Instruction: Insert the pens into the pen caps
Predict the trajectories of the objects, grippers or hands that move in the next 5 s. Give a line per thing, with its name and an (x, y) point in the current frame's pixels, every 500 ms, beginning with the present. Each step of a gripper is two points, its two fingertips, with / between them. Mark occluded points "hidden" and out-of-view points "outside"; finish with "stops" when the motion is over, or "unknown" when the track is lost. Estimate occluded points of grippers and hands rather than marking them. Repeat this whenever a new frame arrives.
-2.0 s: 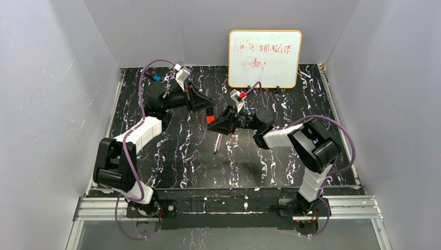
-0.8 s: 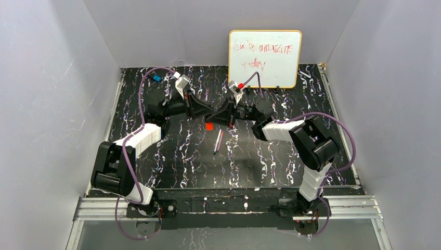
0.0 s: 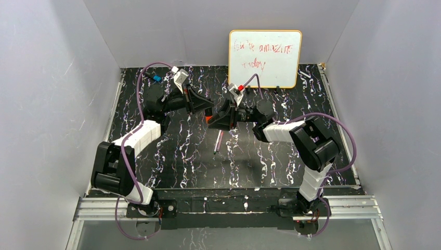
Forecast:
black highlighter with orange cap: (209, 114) (210, 115) (210, 114) (209, 114) (209, 114) (209, 116) (210, 119) (210, 121) stops
robot's left gripper: (214, 104)/(214, 104) (215, 104)/(215, 104) (216, 104)/(216, 105) (216, 104)/(216, 105) (216, 104)/(216, 105) (215, 107)/(215, 108) (215, 111)/(215, 112) (216, 112)/(216, 113) stops

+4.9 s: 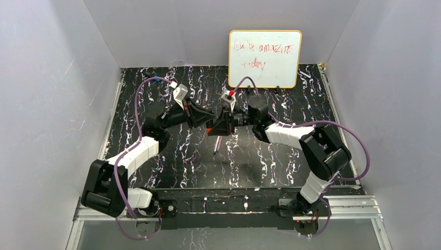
black highlighter with orange cap: (210, 125) (212, 121) (213, 118) (213, 117) (213, 116) (215, 136) (210, 140) (201, 135) (194, 135) stops
robot's left gripper: (215, 117)/(215, 117) (216, 113)/(217, 114) (218, 111)/(219, 112) (217, 110)/(218, 111) (217, 109)/(217, 110) (222, 122)/(222, 123) (216, 127)/(217, 128) (202, 130)/(203, 130) (193, 128)/(202, 129) (176, 121)/(192, 120) (173, 120)/(189, 118)
robot's right gripper: (208, 132)/(208, 130) (210, 127)/(209, 125) (211, 124)/(211, 122) (211, 122)/(211, 120) (212, 120)/(212, 118) (214, 107)/(215, 95) (234, 84)/(247, 73) (237, 92)/(252, 86) (221, 103)/(237, 104) (219, 112)/(227, 114) (218, 129)/(223, 131)

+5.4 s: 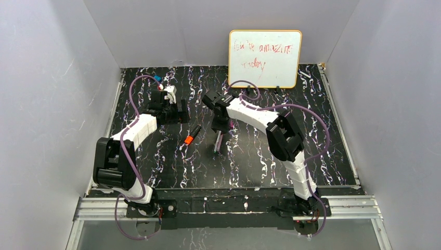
thin pink pen: (220, 142) (230, 143) (242, 145) (242, 145) (236, 144) (229, 142) (228, 142) (228, 143) (228, 144) (225, 137) (219, 119)
robot's left gripper: (174, 120)/(190, 118) (174, 120)/(190, 118) (174, 120)/(190, 118) (174, 120)/(190, 118) (174, 120)/(190, 118) (174, 120)/(190, 118) (174, 120)/(190, 118) (174, 120)/(190, 118) (174, 120)/(190, 119) (174, 121)/(190, 119) (191, 118)/(201, 120)
robot's right gripper: (217, 132)/(222, 133) (216, 131)/(220, 133) (229, 130)/(235, 132) (243, 141)/(248, 142) (241, 143)/(247, 144) (234, 132)/(242, 134) (224, 132)/(233, 134) (228, 136)/(235, 137) (228, 138)/(233, 139) (228, 139)/(229, 139) (220, 114)/(221, 114)

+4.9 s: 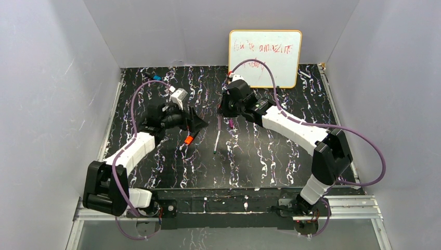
thin pink pen: (219, 119) (216, 119) (213, 118) (213, 118) (211, 120) (209, 122) (208, 123) (208, 123) (208, 124) (209, 123) (215, 120)
small pink pen cap: hidden hidden hidden hidden (271, 122) (271, 122) (271, 122) (271, 122) (271, 122) (269, 125) (236, 99)
robot's left gripper: (199, 120)/(208, 123) (213, 126)/(219, 131) (214, 126)/(220, 129) (218, 125)/(219, 125) (216, 130)/(217, 130) (213, 130)/(213, 130) (211, 131)/(212, 131) (211, 132)/(211, 132) (211, 132)/(211, 132) (213, 130)/(213, 130) (224, 129)/(225, 129)
robot's right gripper: (219, 111)/(220, 111) (216, 111)/(217, 111) (211, 111)/(212, 111) (210, 111)/(212, 111) (231, 94)/(250, 98) (263, 114)/(275, 114) (271, 110)/(279, 109) (266, 116)/(274, 115) (267, 118)/(273, 117) (266, 120)/(268, 120) (230, 91)/(232, 90)

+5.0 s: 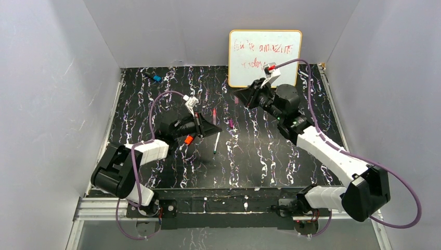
small pink pen cap: (236, 99) (224, 96) (221, 99) (222, 105) (221, 108) (222, 108) (222, 110) (221, 106) hidden hidden hidden
robot's right gripper: (235, 91)/(237, 91) (222, 88)/(224, 87) (219, 90)/(221, 89) (221, 100)/(223, 99) (221, 101)/(223, 100) (222, 101)/(224, 101) (221, 104)/(224, 103) (214, 114)/(224, 110) (213, 108)/(222, 104) (212, 109)/(219, 105) (215, 106)/(216, 105)

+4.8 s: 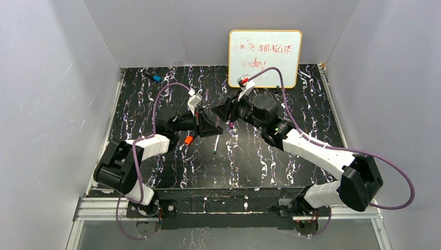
thin pink pen: (217, 123) (217, 120) (219, 116) (220, 113) (221, 111) (222, 108) (222, 105) (222, 104) (221, 101) stops
small pink pen cap: hidden hidden (221, 108) (222, 105) (223, 103) (224, 100) (224, 97) (223, 95) (222, 94) stops
robot's left gripper: (223, 131)/(223, 132) (222, 131)/(222, 132) (225, 122)/(225, 122) (225, 119)/(225, 119) (225, 118)/(226, 118) (227, 113)/(227, 113) (227, 110)/(227, 110) (227, 109)/(227, 110) (226, 107)/(226, 107) stops
robot's right gripper: (212, 108)/(219, 105) (215, 106)/(216, 105) (218, 98)/(218, 97) (219, 96)/(220, 95) (220, 95)/(221, 95) (220, 91)/(221, 90) (220, 89)/(221, 88) (219, 88)/(220, 88) (217, 86)/(218, 86) stops

